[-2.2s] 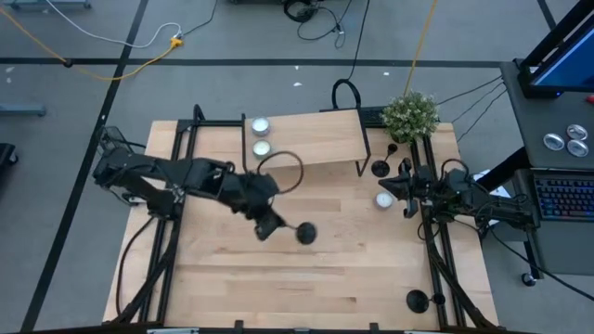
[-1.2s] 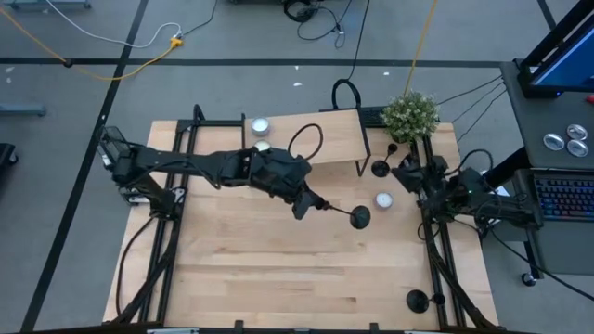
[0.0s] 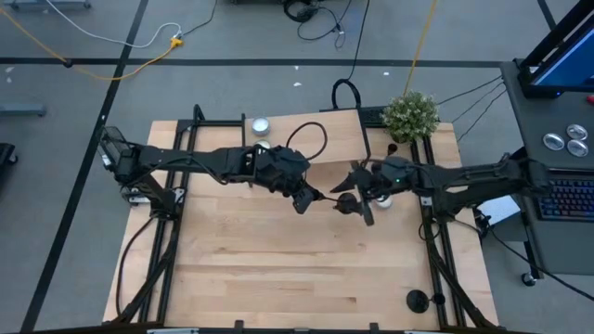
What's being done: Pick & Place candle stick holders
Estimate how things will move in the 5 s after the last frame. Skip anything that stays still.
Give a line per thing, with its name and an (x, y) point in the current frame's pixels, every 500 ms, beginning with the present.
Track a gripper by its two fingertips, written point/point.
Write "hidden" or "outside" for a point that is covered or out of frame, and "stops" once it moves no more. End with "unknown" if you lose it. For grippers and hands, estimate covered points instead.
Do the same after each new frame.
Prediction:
black candlestick holder: (339, 202) (342, 206) (343, 209) (342, 209) (342, 210) (342, 212) (342, 214) (342, 181) (343, 148) (343, 114) (346, 111)
robot's left gripper: (318, 191)/(318, 192) (325, 196)/(325, 197) (324, 198)/(324, 199) (323, 199)/(324, 199) (324, 200)/(324, 200) (324, 199)/(325, 200) (323, 190)/(329, 196) (314, 182)/(320, 191) (313, 186)/(315, 196) (315, 183)/(316, 193) (310, 169)/(310, 178)
robot's right gripper: (332, 206)/(329, 192) (325, 207)/(324, 195) (328, 208)/(327, 198) (327, 206)/(327, 199) (327, 205)/(327, 200) (327, 203)/(327, 203) (328, 203)/(328, 203) (331, 192)/(331, 192) (345, 133)/(345, 132) (344, 102)/(345, 102) (345, 99)/(345, 98)

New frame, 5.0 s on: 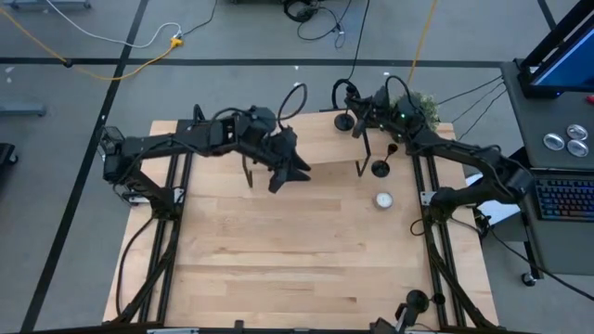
robot's left gripper: (310, 169)/(310, 178) (293, 168)/(294, 177) (263, 174)/(263, 183) (249, 186)/(248, 197) (249, 187)/(248, 198) (249, 188)/(248, 198) (249, 187)/(248, 198) (250, 193)/(249, 203) (245, 202)/(243, 212) stops
robot's right gripper: (345, 99)/(345, 98) (344, 98)/(345, 97) (345, 101)/(345, 100) (344, 101)/(345, 100) (346, 99)/(349, 96) (344, 101)/(351, 93) (340, 108)/(350, 96) (348, 114)/(358, 102) (362, 123)/(372, 110) (380, 131)/(392, 121) (387, 139)/(400, 132)

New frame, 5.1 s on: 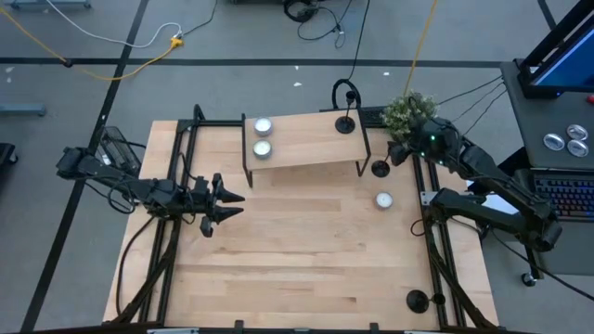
black candlestick holder: (384, 161) (384, 161) (384, 161) (384, 161) (384, 161) (384, 161) (384, 161) (385, 160) (387, 155) (390, 149) (392, 143)
robot's right gripper: (388, 142)/(401, 135) (393, 140)/(407, 135) (394, 146)/(409, 144) (392, 151)/(407, 148) (388, 150)/(402, 148) (390, 145)/(402, 144) (392, 149)/(403, 148) (391, 149)/(398, 148) (393, 148)/(394, 148) (396, 145)/(397, 145) (400, 144)/(400, 144)

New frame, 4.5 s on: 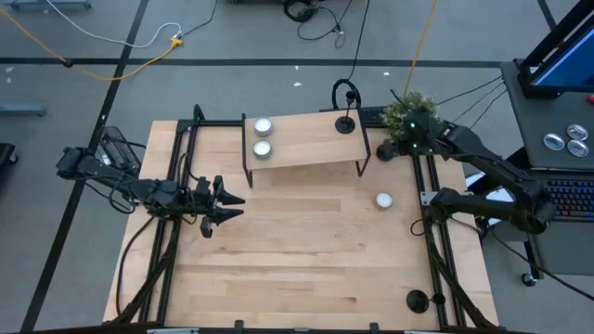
black candlestick holder: (390, 149) (392, 143) (391, 136) (376, 129) (362, 133) (355, 139) (357, 136) stops
robot's right gripper: (396, 145)/(397, 145) (400, 144)/(400, 144) (412, 132)/(412, 132) (403, 120)/(403, 120) (381, 123)/(381, 123) (371, 128)/(371, 128) stops

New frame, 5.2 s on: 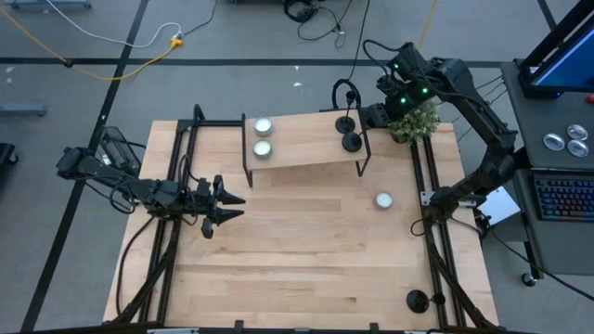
robot's right gripper: (371, 125)/(371, 125) (369, 125)/(369, 125) (370, 126)/(370, 126) (367, 126)/(367, 126) (365, 123)/(365, 123) (366, 125)/(367, 125) (366, 124)/(367, 124) (364, 121)/(365, 121) (362, 119)/(363, 118) (361, 115)/(365, 114) (359, 112)/(364, 111)

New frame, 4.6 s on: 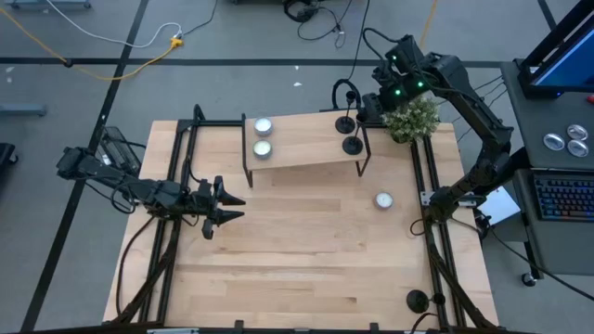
robot's right gripper: (361, 114)/(365, 113) (359, 112)/(364, 111) (369, 110)/(373, 108) (392, 120)/(395, 117) (403, 130)/(406, 126) (408, 141)/(410, 137) (421, 175)/(421, 170) (428, 187)/(424, 181) (425, 185)/(420, 180) (416, 209)/(410, 204) (417, 241)/(411, 235)

